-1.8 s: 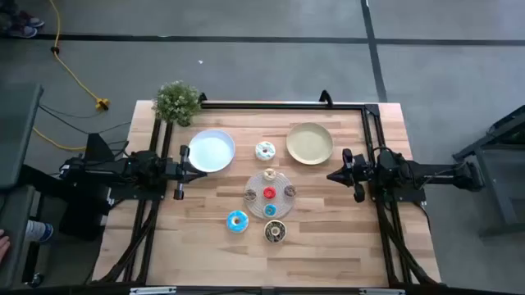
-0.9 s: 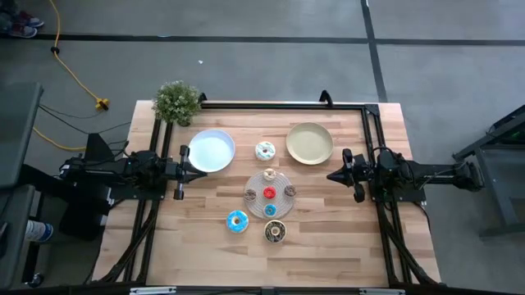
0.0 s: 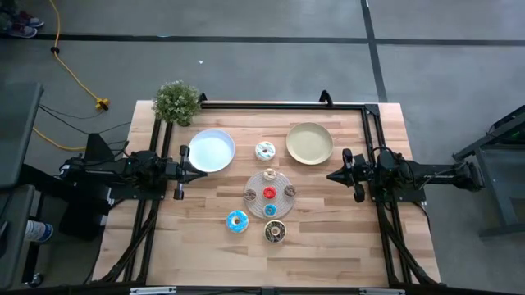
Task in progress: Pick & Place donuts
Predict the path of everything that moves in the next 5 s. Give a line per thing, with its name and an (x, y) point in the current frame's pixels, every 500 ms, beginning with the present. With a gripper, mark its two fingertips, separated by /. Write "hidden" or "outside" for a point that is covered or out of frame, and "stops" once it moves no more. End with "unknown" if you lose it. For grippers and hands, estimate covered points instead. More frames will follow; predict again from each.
robot's left gripper: (208, 175)/(208, 175) (208, 175)/(208, 175) (208, 175)/(208, 175) (206, 179)/(206, 179) (206, 177)/(206, 177) (206, 178)/(206, 178) (207, 175)/(207, 175) (209, 182)/(209, 182) (217, 192)/(218, 202) (226, 204)/(233, 213) (226, 206)/(231, 217)

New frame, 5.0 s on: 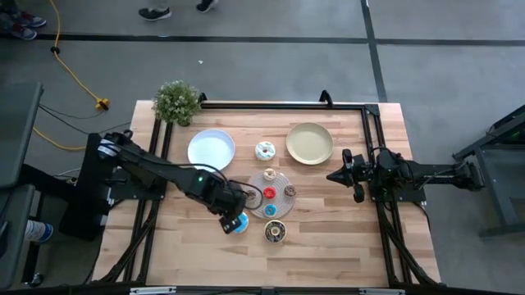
robot's left gripper: (226, 206)/(231, 217) (222, 214)/(228, 226) (231, 211)/(238, 221) (230, 211)/(236, 221) (231, 211)/(237, 221) (231, 210)/(238, 220) (230, 211)/(237, 221) (231, 213)/(236, 219) stops

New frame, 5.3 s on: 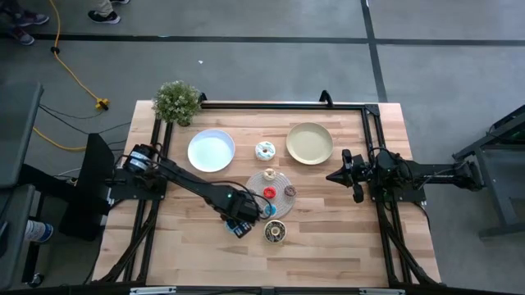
large blue frosted donut: (235, 221) (230, 210) (224, 188) (220, 170) (217, 160) stops
robot's left gripper: (231, 216)/(234, 221) (227, 208)/(231, 212) (216, 182)/(221, 185) (214, 158)/(219, 162) (211, 152)/(215, 155) (211, 153)/(215, 155) (213, 156)/(217, 158) (213, 156)/(217, 158) (210, 154)/(219, 158) (211, 152)/(221, 157) (213, 147)/(223, 152)

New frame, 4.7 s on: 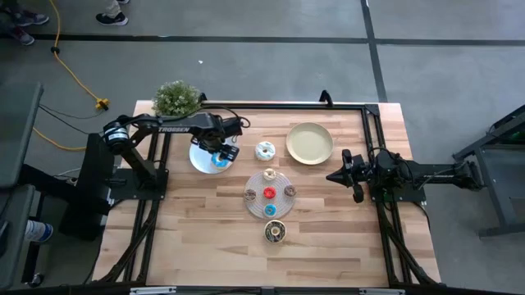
robot's left gripper: (213, 149)/(223, 154) (218, 144)/(228, 149) (233, 135)/(243, 139) (251, 135)/(261, 139) (259, 143)/(269, 148) (256, 142)/(265, 147) (255, 143)/(264, 149) (255, 144)/(264, 150) (256, 146)/(265, 152) stops

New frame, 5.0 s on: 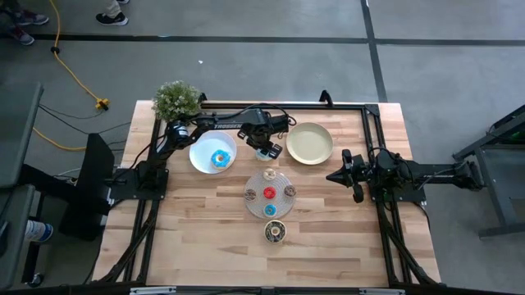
white donut with blue drizzle: (265, 151) (262, 146) (254, 142) (230, 141) (206, 152) stops
robot's left gripper: (258, 148)/(263, 151) (260, 145)/(264, 148) (248, 135)/(253, 138) (221, 135)/(227, 138) (200, 149)/(206, 150) (194, 151)/(200, 151) (194, 153)/(200, 153) (191, 152)/(203, 152) (194, 144)/(207, 144) (213, 143)/(224, 148) (231, 149)/(239, 159)

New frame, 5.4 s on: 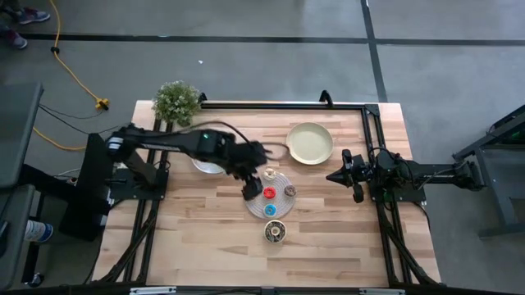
robot's left gripper: (256, 173)/(261, 187) (266, 212)/(269, 228) (271, 226)/(268, 242) (274, 230)/(267, 244) (276, 231)/(267, 244) (276, 231)/(268, 244) (276, 229)/(268, 242) (275, 229)/(270, 239) (278, 231)/(275, 238) (273, 212)/(273, 219) (261, 167)/(264, 174)

